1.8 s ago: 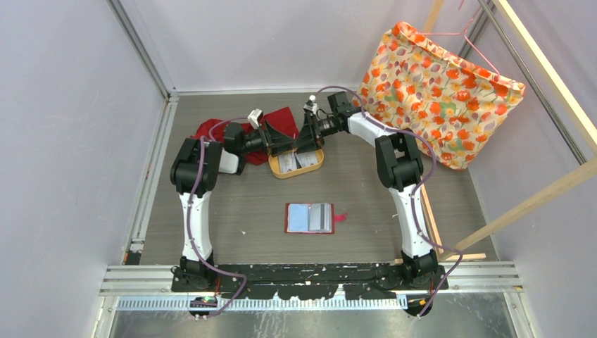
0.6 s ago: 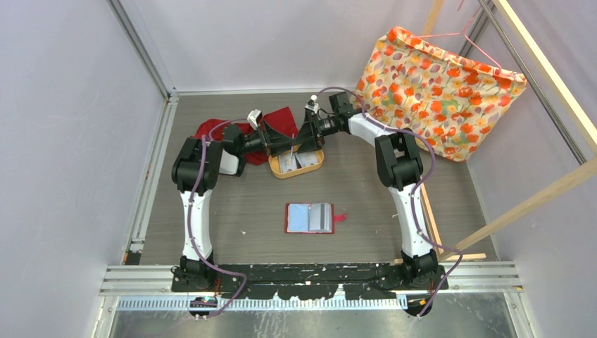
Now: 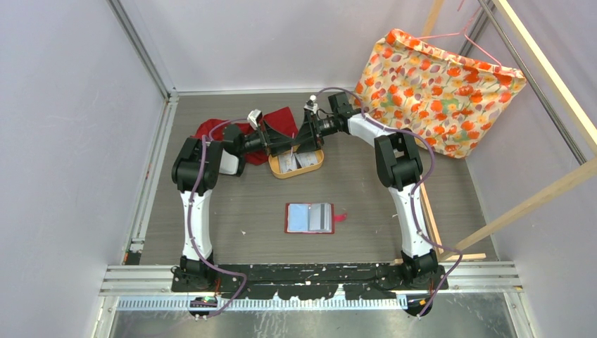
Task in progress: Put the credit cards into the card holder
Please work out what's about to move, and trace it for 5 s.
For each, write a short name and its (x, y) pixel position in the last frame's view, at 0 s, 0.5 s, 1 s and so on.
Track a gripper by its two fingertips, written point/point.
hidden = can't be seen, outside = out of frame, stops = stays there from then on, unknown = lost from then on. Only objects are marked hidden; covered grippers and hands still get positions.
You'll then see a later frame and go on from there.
robot's left gripper: (293, 146)/(293, 140) (293, 147)/(293, 140) (293, 146)/(293, 140) (293, 146)/(293, 140) (293, 146)/(292, 140) (293, 144)/(292, 141) (292, 140)/(292, 138) (266, 129)/(275, 126) (223, 135)/(240, 129) (215, 154)/(236, 149) (215, 153)/(237, 149)
robot's right gripper: (291, 146)/(296, 153) (291, 147)/(295, 152) (292, 147)/(295, 152) (293, 146)/(296, 152) (294, 146)/(296, 152) (296, 148)/(299, 153) (306, 155)/(312, 153) (302, 164)/(307, 154) (305, 164)/(311, 150) (303, 167)/(309, 152) (305, 163)/(308, 154)

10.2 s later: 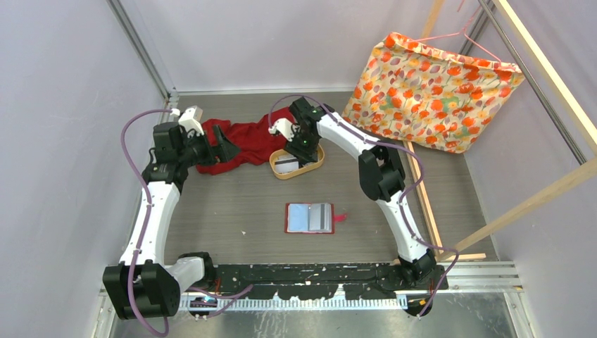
robot's left gripper: (219, 152)/(240, 149) (220, 152)/(240, 149) (247, 157)/(258, 152) (260, 172)/(272, 165) (272, 170)/(277, 166) (276, 170)/(279, 168) (278, 171)/(281, 169) stops
robot's right gripper: (304, 163)/(308, 152) (300, 157)/(304, 149) (295, 152)/(302, 150) (292, 159)/(300, 160) (294, 160)/(303, 161) (292, 163)/(300, 165) (294, 165)/(303, 167) (296, 166)/(306, 167) (295, 165)/(304, 167) (292, 161)/(299, 163) (289, 163)/(292, 164)

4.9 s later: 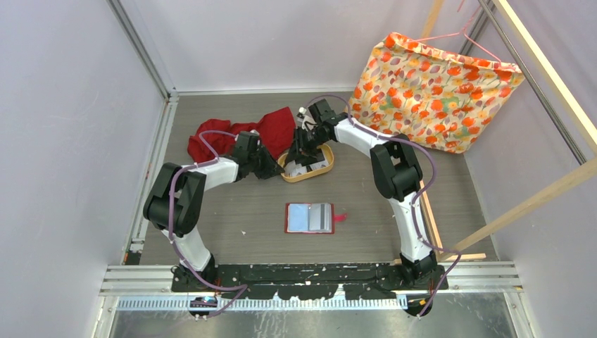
silver card with black stripe: (295, 167) (296, 165) (303, 153) (319, 175) (328, 192) (330, 202) (332, 206) (331, 207) (331, 208) (328, 212) (314, 216)
robot's left gripper: (282, 172)/(284, 171) (282, 172)/(285, 170) (274, 167)/(283, 160) (256, 153)/(275, 148) (281, 176)/(293, 182) (310, 189)/(316, 202) (321, 202)/(325, 209) (326, 204)/(327, 207) (327, 208)/(328, 209) (327, 210)/(327, 210) (310, 216)/(310, 216)
robot's right gripper: (287, 162)/(291, 164) (296, 163)/(296, 163) (304, 151)/(304, 151) (320, 166)/(320, 166) (332, 194)/(332, 194) (330, 201)/(330, 201) (331, 204)/(331, 204) (331, 205)/(331, 205) (331, 205)/(331, 205) (333, 207)/(331, 202) (334, 206)/(334, 198)

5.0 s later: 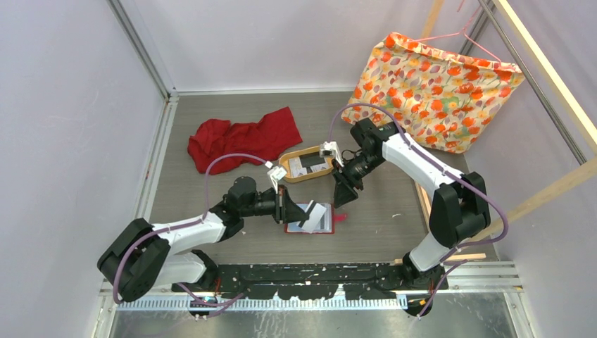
silver card with black stripe: (312, 216) (302, 210) (299, 209) (297, 209) (299, 210) (301, 210) (301, 211) (300, 213) (300, 215) (301, 216) (297, 210)
robot's left gripper: (308, 216)/(308, 216) (295, 205)/(295, 205) (291, 207)/(291, 207) (294, 208)/(294, 208) (299, 210)/(299, 210) (300, 210)/(300, 210) (298, 212)/(298, 212) (296, 213)/(296, 213) (297, 216)/(297, 215) (299, 215)/(299, 215) (293, 209)/(293, 209)
robot's right gripper: (334, 206)/(334, 198) (323, 207)/(323, 206) (321, 217)/(321, 215) (325, 219)/(325, 218) (328, 220)/(328, 219) (331, 221)/(331, 220) (331, 220)/(331, 219) (323, 217)/(323, 215) (324, 220)/(324, 218) (325, 220)/(325, 218) (328, 216)/(328, 214)

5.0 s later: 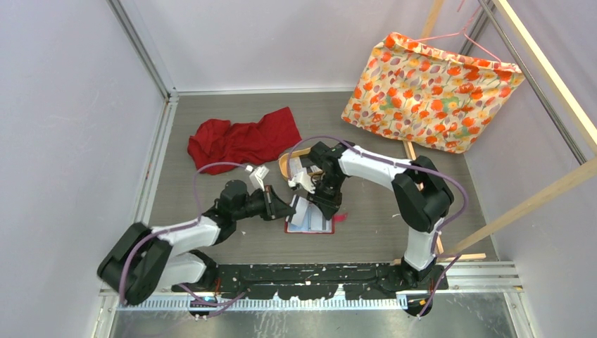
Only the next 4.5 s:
silver card with black stripe: (298, 210) (295, 203) (300, 205) (302, 208) (301, 211) (300, 211) (301, 211) (301, 211) (302, 211) (309, 217)
robot's right gripper: (327, 218)/(328, 217) (330, 203)/(330, 200) (328, 204)/(328, 201) (325, 207)/(326, 205) (327, 209)/(330, 205) (332, 207)/(337, 204) (343, 217)/(347, 212) (345, 216)/(346, 216) (350, 209)/(350, 209) (346, 199)/(351, 193)

